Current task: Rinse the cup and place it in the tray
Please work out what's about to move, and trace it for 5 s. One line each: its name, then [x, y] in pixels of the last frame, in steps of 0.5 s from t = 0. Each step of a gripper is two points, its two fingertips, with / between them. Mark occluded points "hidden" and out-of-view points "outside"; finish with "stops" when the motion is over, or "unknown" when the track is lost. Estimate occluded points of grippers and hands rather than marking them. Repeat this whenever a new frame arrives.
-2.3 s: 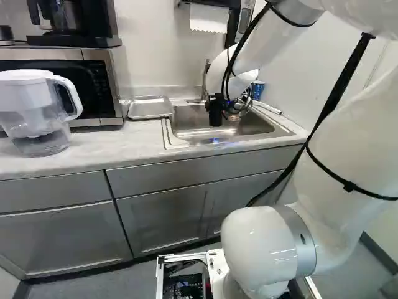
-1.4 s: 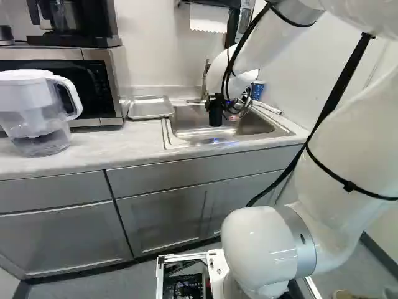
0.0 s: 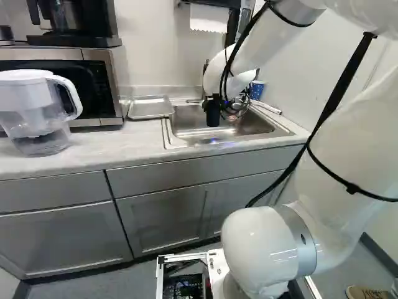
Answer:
dark blue plastic cup: [213, 110] [204, 110] [198, 104] [196, 98] [196, 91] [193, 86] [192, 83] stops
black robot gripper: [204, 106]/[222, 106] [195, 107]/[213, 105] [188, 100]/[206, 99] [186, 93]/[204, 92] [186, 86]/[205, 85] [183, 81]/[202, 80] [182, 77]/[200, 77] [182, 76]/[200, 78] [182, 75]/[200, 80] [183, 74]/[199, 83] [184, 73]/[198, 85]

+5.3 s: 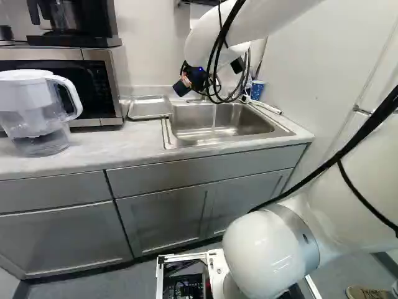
black robot gripper: [185, 72]/[197, 86] [188, 71]/[195, 88] [190, 70]/[193, 89] [192, 71]/[190, 90] [193, 71]/[188, 89] [193, 71]/[188, 89] [193, 71]/[188, 89] [193, 71]/[188, 89] [191, 71]/[191, 89] [189, 71]/[193, 88] [187, 71]/[196, 87]

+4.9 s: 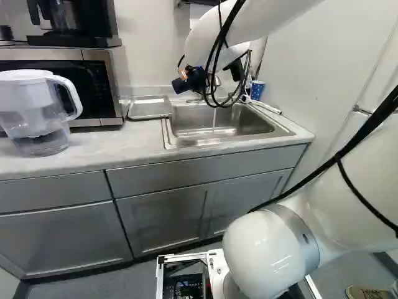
dark blue plastic cup: [188, 82] [189, 82] [190, 83] [190, 83] [191, 83] [190, 82] [183, 81] [172, 78] [165, 78] [164, 83] [160, 87]
black robot gripper: [187, 71]/[195, 88] [185, 72]/[197, 86] [183, 73]/[199, 84] [182, 74]/[200, 81] [182, 76]/[200, 79] [180, 76]/[199, 78] [173, 74]/[192, 76] [162, 72]/[181, 72] [155, 73]/[174, 72] [154, 78]/[172, 77] [150, 83]/[168, 82]

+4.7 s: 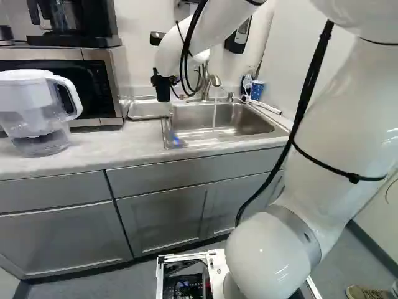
dark blue plastic cup: [162, 85] [158, 88] [156, 90] [155, 92] [155, 95] stops
black robot gripper: [152, 80]/[171, 79] [149, 85]/[167, 83] [147, 88]/[165, 86] [144, 89]/[164, 87] [142, 90]/[166, 87] [139, 89]/[168, 85] [138, 82]/[167, 78] [139, 74]/[168, 71] [149, 70]/[177, 66] [158, 65]/[187, 62] [167, 62]/[196, 59]

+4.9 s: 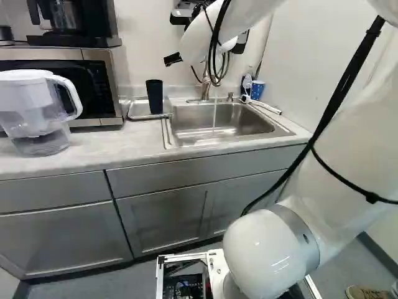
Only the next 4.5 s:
black robot gripper: [165, 62]/[194, 59] [176, 62]/[204, 59] [186, 62]/[213, 59] [191, 57]/[218, 54] [191, 52]/[219, 50] [189, 53]/[216, 50] [187, 54]/[214, 51] [184, 55]/[212, 53] stops

